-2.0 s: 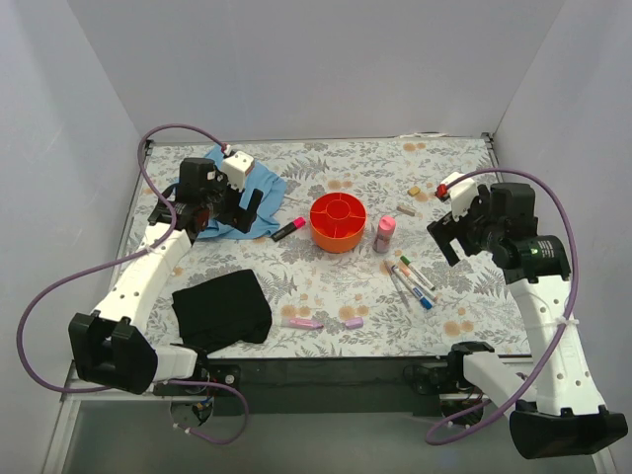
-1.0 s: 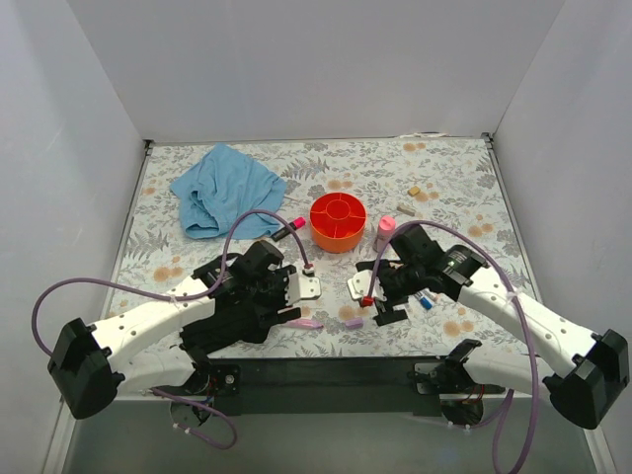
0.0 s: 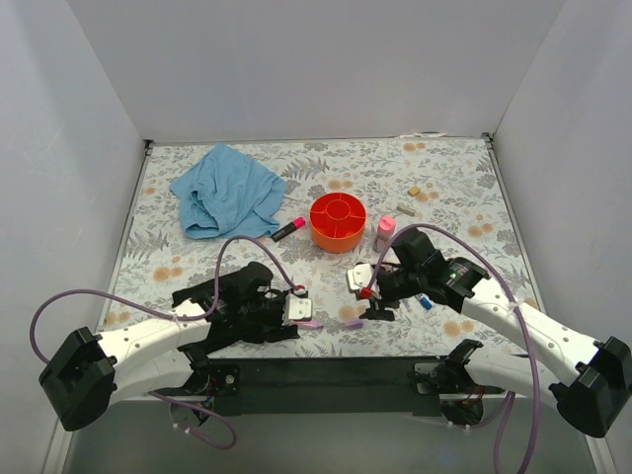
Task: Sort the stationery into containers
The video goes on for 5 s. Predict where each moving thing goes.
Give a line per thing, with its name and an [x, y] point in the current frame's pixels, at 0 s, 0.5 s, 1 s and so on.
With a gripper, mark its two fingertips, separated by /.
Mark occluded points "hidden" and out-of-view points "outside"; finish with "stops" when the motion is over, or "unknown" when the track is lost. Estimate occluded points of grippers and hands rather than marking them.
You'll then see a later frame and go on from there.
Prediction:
pink highlighter pen: [303, 323] [303, 323] [303, 323] [304, 325] [303, 325] [302, 325] [302, 319] [303, 310] [303, 301] [303, 292] [303, 285]
small purple pen cap: [354, 323] [354, 323] [354, 323] [354, 323] [354, 323] [353, 324] [354, 312] [357, 294] [360, 276] [360, 262] [348, 265]
robot's left gripper: [301, 318]/[300, 337] [300, 320]/[299, 338] [297, 316]/[297, 333] [299, 317]/[298, 330] [299, 320]/[299, 329] [297, 321]/[296, 331] [296, 321]/[296, 330] [295, 320]/[295, 329] [300, 310]/[301, 319] [295, 293]/[297, 298] [296, 280]/[295, 281]
robot's right gripper: [358, 317]/[352, 289] [358, 318]/[353, 290] [357, 318]/[352, 290] [357, 318]/[352, 290] [365, 330]/[357, 306] [362, 333]/[355, 315] [357, 330]/[350, 314] [356, 330]/[353, 322] [356, 311]/[354, 302] [363, 264]/[365, 256] [355, 257]/[356, 252]

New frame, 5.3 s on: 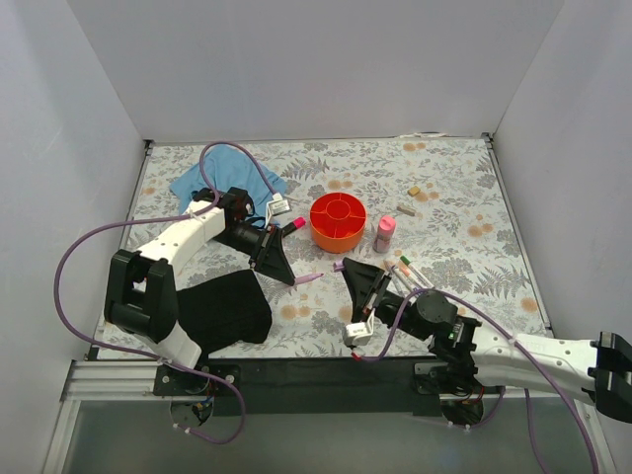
small purple pen cap: [340, 267] [335, 271] [332, 273] [329, 273] stops
robot's left gripper: [296, 281]/[295, 281] [296, 280]/[295, 280] [297, 280]/[296, 280] [297, 280]/[297, 280] [298, 281]/[298, 280] [302, 281]/[301, 280] [303, 280]/[302, 279] [303, 280]/[303, 279] [306, 275]/[305, 273] stops
robot's right gripper: [341, 266]/[342, 260] [337, 274]/[337, 269] [333, 273]/[333, 268] [330, 272]/[330, 267] [327, 275]/[327, 270] [325, 272]/[324, 267] [326, 271]/[325, 267] [327, 274]/[327, 269] stops

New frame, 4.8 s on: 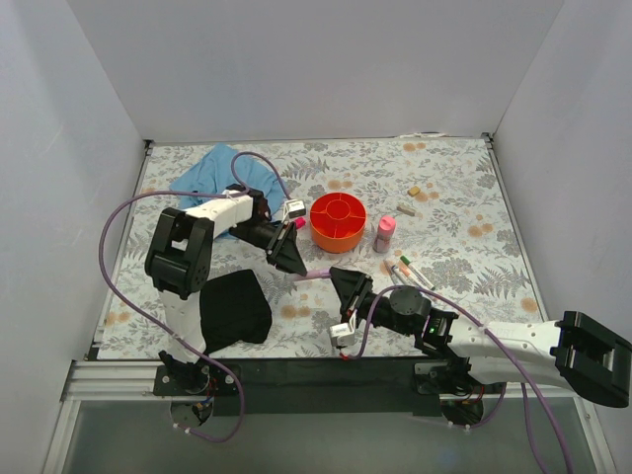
pink highlighter pen: [311, 276] [310, 276] [306, 280] [291, 293] [279, 298] [280, 299] [280, 299] [280, 299] [279, 290] [272, 233] [271, 185]
small purple pen cap: [327, 275] [326, 276] [326, 276] [328, 280] [333, 282] [338, 279] [348, 274] hidden hidden hidden hidden
robot's left gripper: [309, 276]/[309, 273] [308, 275]/[309, 273] [309, 277]/[309, 274] [292, 255]/[296, 257] [270, 257]/[279, 270] [281, 275]/[281, 299] [288, 281]/[285, 301] [288, 292]/[284, 311] [291, 299]/[288, 311] [297, 265]/[297, 272] [278, 164]/[282, 164]
robot's right gripper: [329, 276]/[328, 270] [327, 278]/[327, 272] [328, 279]/[328, 273] [330, 280]/[331, 274] [335, 283]/[335, 276] [340, 283]/[341, 274] [353, 279]/[355, 270] [355, 278]/[356, 269] [354, 279]/[356, 270] [360, 261]/[364, 252] [344, 227]/[351, 221]

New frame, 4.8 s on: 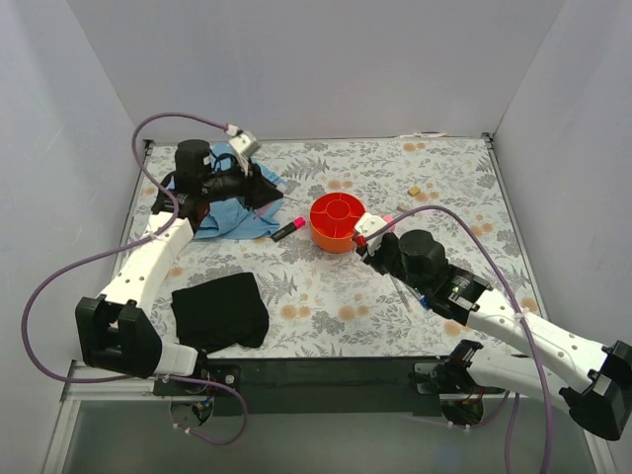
pink highlighter pen: [269, 202] [274, 170] [279, 142] [278, 128] [279, 121] [283, 129] [283, 129] [277, 130] [255, 146] [246, 163] [241, 174]
small purple pen cap: hidden hidden [303, 199] [296, 176] [291, 159] [289, 157] [291, 162] [304, 197] [322, 254] [284, 229] [261, 210]
robot's left gripper: [280, 189]/[284, 193] [278, 151]/[281, 149] [280, 124]/[282, 123] [277, 114]/[278, 110] [277, 108]/[277, 104] [280, 115]/[281, 112] [282, 116]/[283, 113] [279, 112]/[280, 108] [251, 157]/[252, 150] [240, 184]/[241, 177] [229, 167]/[230, 161]
robot's right gripper: [359, 244]/[364, 237] [320, 223]/[326, 217] [304, 201]/[308, 198] [297, 164]/[301, 163] [291, 150]/[295, 152] [290, 153]/[293, 155] [290, 155]/[293, 157] [305, 199]/[309, 196] [334, 270]/[337, 261] [283, 216]/[290, 211] [258, 216]/[264, 214]

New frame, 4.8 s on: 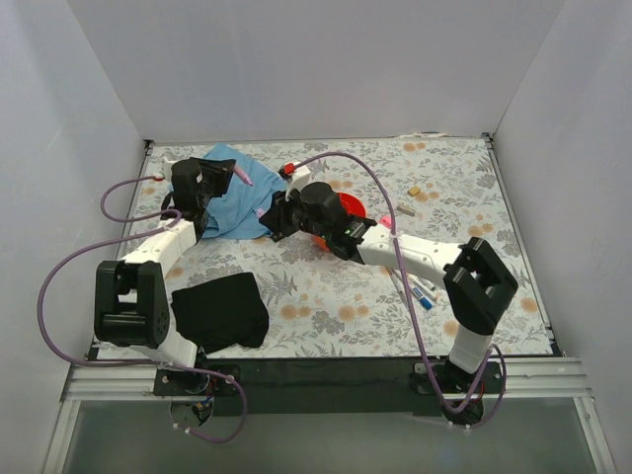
pink highlighter pen: [241, 174] [240, 174] [239, 175] [248, 171] [255, 168] [256, 166] stops
small purple pen cap: [261, 213] [263, 204] [265, 196] [265, 189] [267, 184] [272, 184] [275, 182] [272, 181] [271, 184] [273, 181] [275, 178]
robot's left gripper: [231, 167]/[232, 161] [229, 175]/[230, 169] [230, 165]/[231, 160] [242, 158]/[244, 152] [245, 158]/[247, 153] [245, 153]/[247, 147] stops
robot's right gripper: [262, 217]/[268, 214] [262, 204]/[266, 203] [265, 193]/[268, 195] [261, 177]/[264, 181] [266, 183]/[269, 186] [271, 183]/[274, 187] [274, 177]/[277, 181] [269, 175]/[272, 179] [271, 180]/[274, 184] [274, 178]/[277, 183] [273, 172]/[277, 176]

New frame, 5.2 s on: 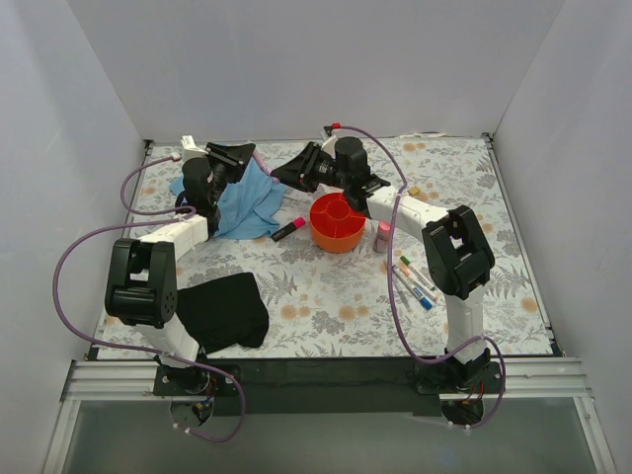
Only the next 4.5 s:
pink highlighter pen: [260, 161] [260, 160] [260, 161] [265, 163] [262, 152] [257, 137] [254, 137] [252, 137] [262, 137] [268, 137]
small purple pen cap: [275, 179] [275, 180] [276, 186] [274, 183] [277, 176] [282, 168] [281, 167] [280, 166] stops
robot's left gripper: [250, 150]/[252, 144] [251, 149]/[253, 144] [250, 149]/[252, 144] [257, 151]/[258, 146] [261, 149]/[262, 144] [249, 129]/[250, 123] [251, 121]/[251, 115] [246, 129]/[246, 123] [265, 131]/[265, 125] [262, 128]/[262, 122]
robot's right gripper: [273, 172]/[277, 176] [274, 174]/[277, 178] [276, 181]/[279, 185] [273, 178]/[276, 182] [272, 174]/[275, 178] [283, 166]/[286, 168] [284, 159]/[286, 161] [281, 163]/[283, 166] [275, 161]/[277, 163] [276, 162]/[278, 164]

